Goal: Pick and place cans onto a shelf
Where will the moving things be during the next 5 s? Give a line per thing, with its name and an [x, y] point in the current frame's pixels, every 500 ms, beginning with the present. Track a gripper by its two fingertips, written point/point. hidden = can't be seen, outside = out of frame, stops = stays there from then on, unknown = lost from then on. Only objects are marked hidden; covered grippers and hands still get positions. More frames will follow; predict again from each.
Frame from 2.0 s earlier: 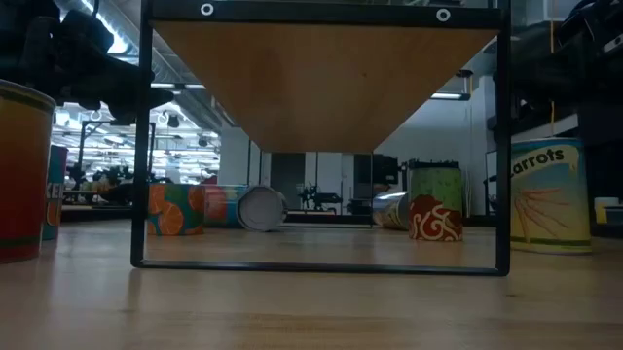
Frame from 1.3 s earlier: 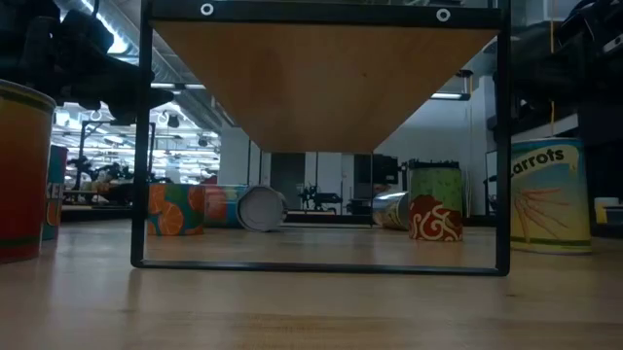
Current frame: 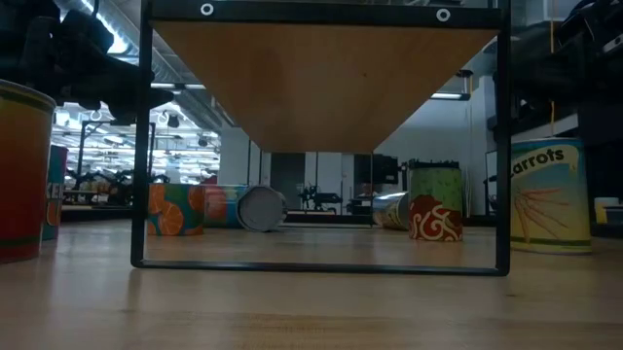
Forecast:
robot's left gripper: [173, 96]/[154, 76] [173, 93]/[154, 77] [173, 88]/[155, 72] [173, 88]/[154, 71] [170, 40]/[148, 10] [178, 44]/[168, 13] [201, 78]/[197, 51] [195, 102]/[191, 84] [189, 129]/[175, 121] [182, 173]/[166, 175] [177, 192]/[163, 197]

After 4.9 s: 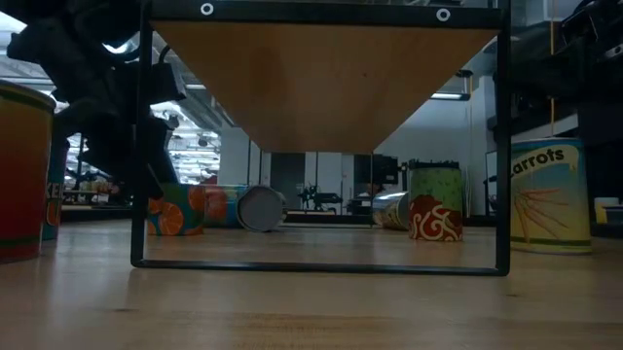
teal can with orange fruit pattern: [175, 209] [176, 209] [175, 209] [173, 209] [166, 209] [174, 177] [179, 141] hidden hidden hidden hidden
robot's left gripper: [178, 191]/[162, 196] [177, 192]/[167, 196] [174, 193]/[169, 195] [171, 195]/[170, 195] [171, 187]/[171, 187] [178, 154]/[177, 154] [180, 114]/[180, 114] [190, 77]/[190, 77] [210, 21]/[210, 21] outside outside

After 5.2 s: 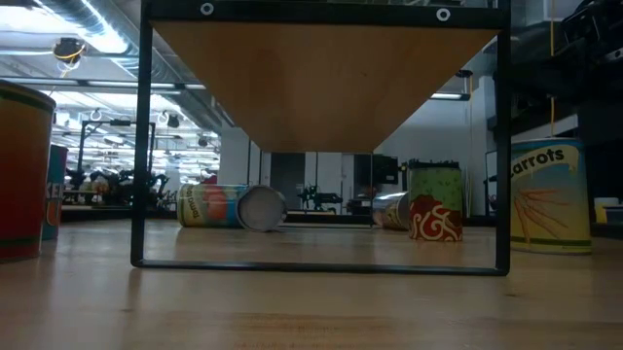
robot's left gripper: [332, 9]/[332, 8] [348, 76]/[348, 76] [342, 88]/[343, 88] [338, 94]/[339, 93] [336, 96]/[339, 93] [337, 96]/[342, 89] [336, 75]/[341, 68] [287, 67]/[292, 63] [262, 105]/[266, 104] [278, 121]/[283, 120] [292, 116]/[297, 115]
robot's right gripper: [500, 75]/[494, 79] [500, 75]/[494, 79] [500, 75]/[494, 79] [500, 75]/[494, 79] [500, 75]/[494, 79] [500, 75]/[494, 79] [500, 75]/[494, 79] [500, 71]/[494, 75] [500, 23]/[494, 31] [448, 41]/[448, 45] [404, 84]/[407, 87]

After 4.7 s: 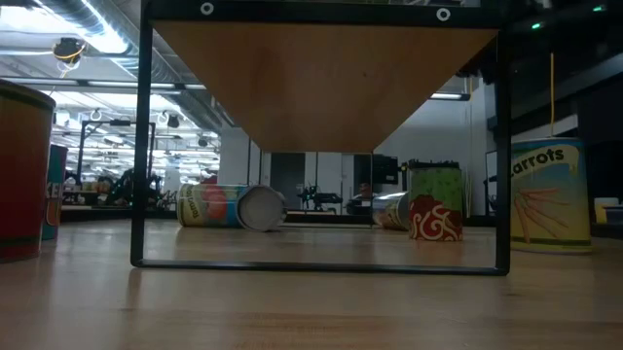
robot's left gripper: [285, 121]/[290, 121] [295, 113]/[301, 112] [304, 105]/[310, 103] [306, 97]/[313, 96] [302, 112]/[308, 113] [316, 130]/[323, 131] [299, 97]/[305, 97] [212, 68]/[211, 64] [169, 119]/[162, 116] [187, 167]/[183, 167] [206, 170]/[206, 168]
robot's right gripper: [424, 62]/[425, 65] [391, 96]/[394, 98] [378, 117]/[382, 118] [377, 120]/[380, 121] [375, 118]/[378, 120] [372, 125]/[375, 126] [376, 115]/[378, 116] [395, 99]/[396, 101] [395, 92]/[396, 95] stops

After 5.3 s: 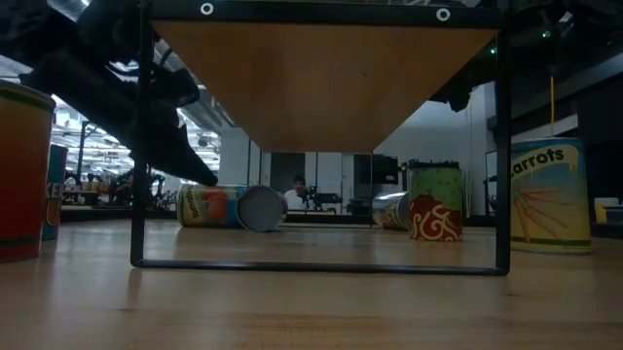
teal and orange can with silver lid: [262, 208] [262, 208] [262, 208] [263, 208] [264, 208] [264, 208] [264, 206] [266, 206] [259, 206] [221, 187] [192, 153]
robot's left gripper: [216, 182]/[218, 181] [229, 199]/[234, 199] [232, 208]/[239, 208] [236, 204]/[243, 203] [236, 205]/[243, 204] [236, 205]/[241, 204] [238, 205]/[239, 205] [239, 204]/[240, 204] [231, 205]/[231, 205] [191, 185]/[191, 185] [158, 156]/[158, 156]

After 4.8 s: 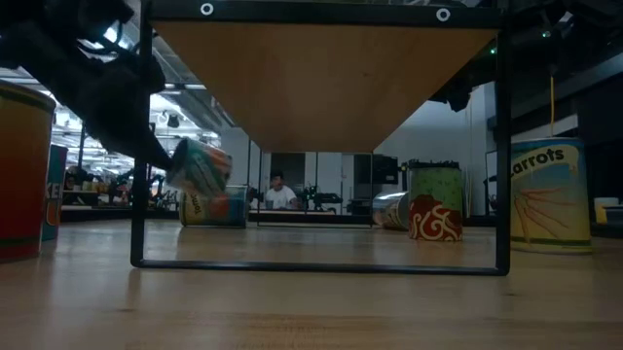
teal and orange can with silver lid: [200, 168] [181, 131] hidden hidden hidden hidden hidden hidden hidden hidden hidden
robot's left gripper: [172, 165]/[172, 165] [153, 132]/[153, 132] [171, 72]/[171, 72] [191, 23]/[191, 23] [201, 4]/[201, 4] [218, 8]/[218, 8] [243, 15]/[243, 15] [271, 60]/[271, 60] [272, 82]/[272, 82] [271, 83]/[273, 82] [271, 89]/[273, 88]

